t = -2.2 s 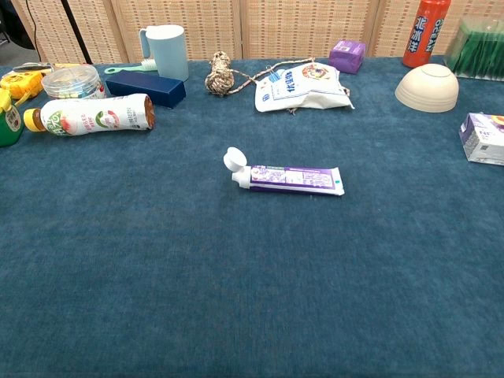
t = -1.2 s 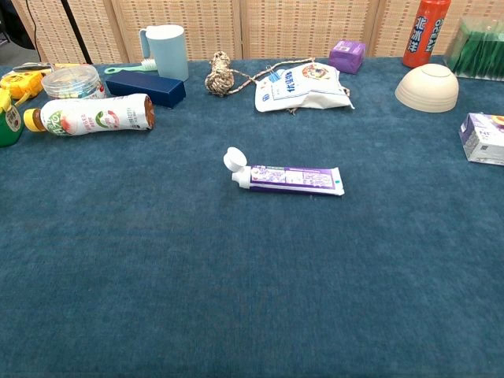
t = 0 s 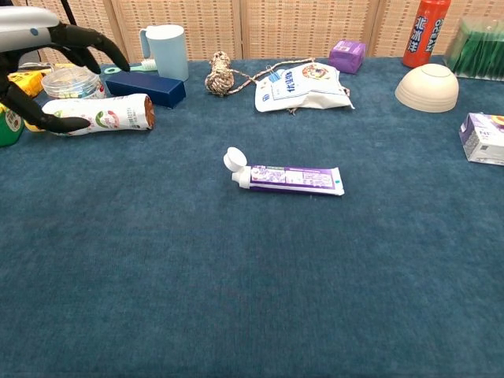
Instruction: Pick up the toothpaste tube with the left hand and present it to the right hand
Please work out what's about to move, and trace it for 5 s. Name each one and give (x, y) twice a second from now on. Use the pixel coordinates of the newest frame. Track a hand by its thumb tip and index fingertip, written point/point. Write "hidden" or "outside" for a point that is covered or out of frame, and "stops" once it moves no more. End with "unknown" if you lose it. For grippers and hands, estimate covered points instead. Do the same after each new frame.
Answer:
purple and white toothpaste tube: (286, 178) (286, 178) (286, 178) (286, 178) (283, 179) (268, 176) (211, 181) (170, 193) (165, 202) (167, 200) (186, 193)
left robot hand: (90, 124)/(128, 70) (192, 138)/(228, 91) (237, 176)/(269, 137) (258, 195)/(278, 165) (253, 192)/(265, 168) (232, 186)/(243, 165) (173, 190)/(186, 168) (124, 201)/(153, 164) (111, 212)/(163, 153) (126, 211)/(176, 152) (163, 192)/(205, 138)

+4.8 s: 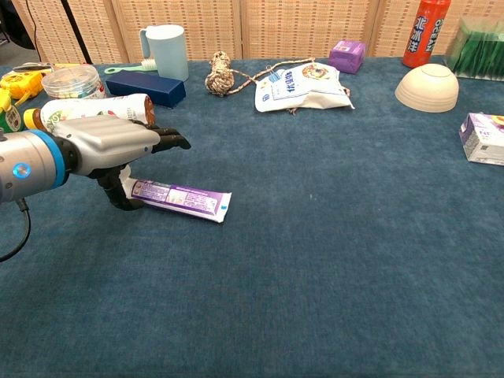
purple and white toothpaste tube: (172, 196) (208, 187) (231, 187) (231, 187) (231, 187) (231, 187) (230, 187) (230, 186) (223, 178) (217, 170) (217, 170)
left robot hand: (144, 203)/(190, 147) (191, 175)/(228, 123) (239, 158)/(273, 107) (235, 167)/(257, 142) (248, 198)/(271, 171) (245, 200)/(296, 146) (241, 216)/(294, 138) (235, 211)/(279, 131) (212, 196)/(248, 118) (194, 176)/(223, 101) (192, 185)/(224, 117)

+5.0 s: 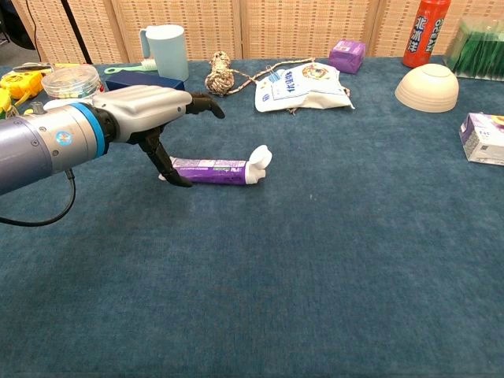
purple and white toothpaste tube: (217, 170) (217, 170) (219, 168) (221, 166) (222, 166) (222, 167) (220, 173) (215, 166) (194, 137) (194, 104) (230, 97)
left robot hand: (192, 185)/(224, 117) (210, 183)/(233, 143) (223, 178)/(239, 154) (229, 176)/(243, 155) (231, 176)/(246, 155) (232, 177)/(246, 156) (232, 181)/(243, 162) (228, 172)/(238, 154) (209, 143)/(222, 125) (209, 112)/(229, 96) (245, 104)/(265, 88)

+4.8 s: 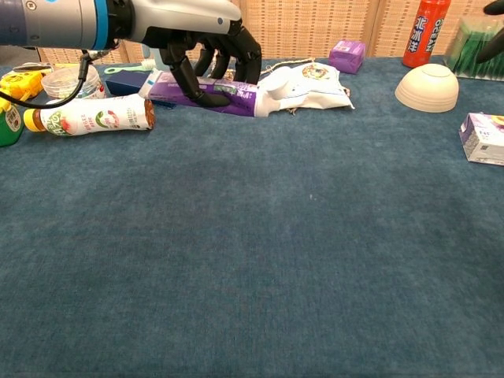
purple and white toothpaste tube: (215, 94) (251, 100) (280, 102) (294, 102) (300, 104) (295, 102) (290, 98) (287, 89) (287, 85) (288, 74) (284, 77)
left robot hand: (231, 101)/(251, 85) (266, 108)/(286, 92) (293, 111)/(312, 95) (307, 111)/(325, 96) (313, 114)/(331, 98) (307, 112)/(325, 96) (303, 109)/(319, 95) (304, 102)/(317, 89) (303, 96)/(317, 83) (305, 85)/(319, 70) (302, 88)/(317, 73)
right robot hand: (502, 146)/(477, 61) (450, 152)/(414, 67) (409, 158)/(371, 80) (390, 161)/(356, 91) (382, 162)/(347, 92) (383, 167)/(348, 101) (385, 172)/(352, 107) (385, 173)/(353, 109) (383, 173)/(351, 110) (380, 176)/(361, 128) (384, 174)/(357, 115)

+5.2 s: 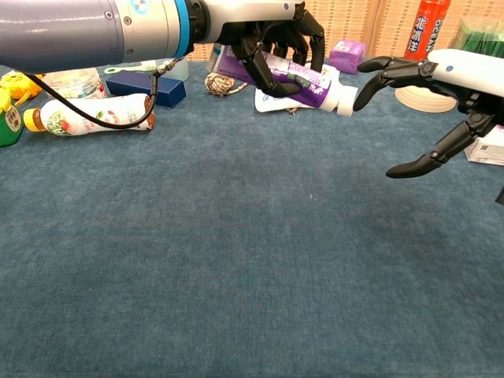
purple and white toothpaste tube: (282, 79) (268, 72) (271, 65) (276, 66) (285, 64) (299, 61) (313, 60) (329, 61) (341, 63) (356, 63) (377, 66)
left robot hand: (301, 89)/(316, 74) (286, 81)/(300, 66) (290, 73)/(304, 57) (295, 74)/(308, 56) (303, 71)/(315, 51) (317, 67)/(329, 46) (332, 67)/(343, 44) (347, 68)/(358, 45) (361, 70)/(370, 46) (376, 70)/(384, 48) (395, 74)/(403, 50)
right robot hand: (386, 173)/(355, 110) (414, 154)/(387, 47) (409, 133)/(394, 42) (432, 77)/(424, 25) (468, 49)/(447, 7) (497, 41)/(461, 0) (502, 46)/(458, 0) (502, 52)/(452, 0) (502, 58)/(454, 0) (502, 69)/(453, 0) (502, 83)/(449, 0)

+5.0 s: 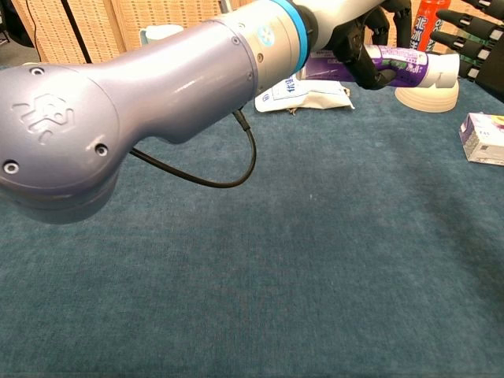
purple and white toothpaste tube: (377, 66) (384, 67) (395, 68) (400, 70) (396, 72) (393, 67) (395, 66) (395, 65) (398, 62) (400, 60) (389, 61)
left robot hand: (395, 74)/(403, 50) (402, 75)/(409, 51) (413, 76)/(418, 53) (418, 77)/(424, 54) (415, 79)/(420, 55) (414, 76)/(419, 51) (414, 75)/(418, 50) (414, 73)/(418, 48) (418, 70)/(422, 45) (420, 68)/(424, 43) (409, 70)/(413, 44)
right robot hand: (502, 83)/(449, 0) (496, 92)/(441, 0) (490, 90)/(432, 0) (490, 91)/(432, 0) (486, 85)/(428, 0) (485, 83)/(428, 0) (489, 77)/(429, 0) (491, 74)/(429, 0) stops

